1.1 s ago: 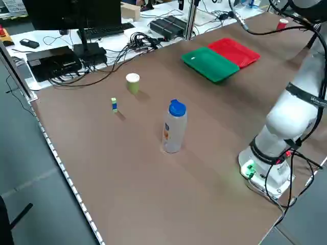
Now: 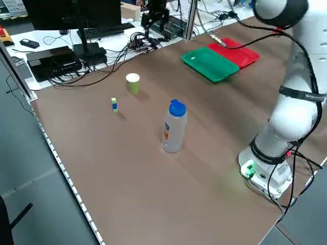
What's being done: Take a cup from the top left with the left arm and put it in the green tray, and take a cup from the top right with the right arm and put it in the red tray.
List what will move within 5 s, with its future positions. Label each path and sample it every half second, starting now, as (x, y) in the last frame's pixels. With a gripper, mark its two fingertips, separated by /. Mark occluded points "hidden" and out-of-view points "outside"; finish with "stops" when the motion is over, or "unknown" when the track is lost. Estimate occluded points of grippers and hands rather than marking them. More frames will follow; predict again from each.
green paper cup: (133, 83) (133, 83) (133, 83) (133, 83) (138, 80) (158, 63) (178, 50) (192, 54) (205, 57) (208, 58) (208, 59)
left gripper: (146, 32)/(161, 29) (138, 53)/(151, 49) (132, 71)/(142, 67) (134, 76)/(140, 73) (140, 76)/(143, 74) (160, 58)/(163, 56) (179, 44)/(182, 43) (193, 49)/(195, 47) (206, 53)/(208, 52) (208, 47)/(211, 44) (206, 39)/(211, 33)

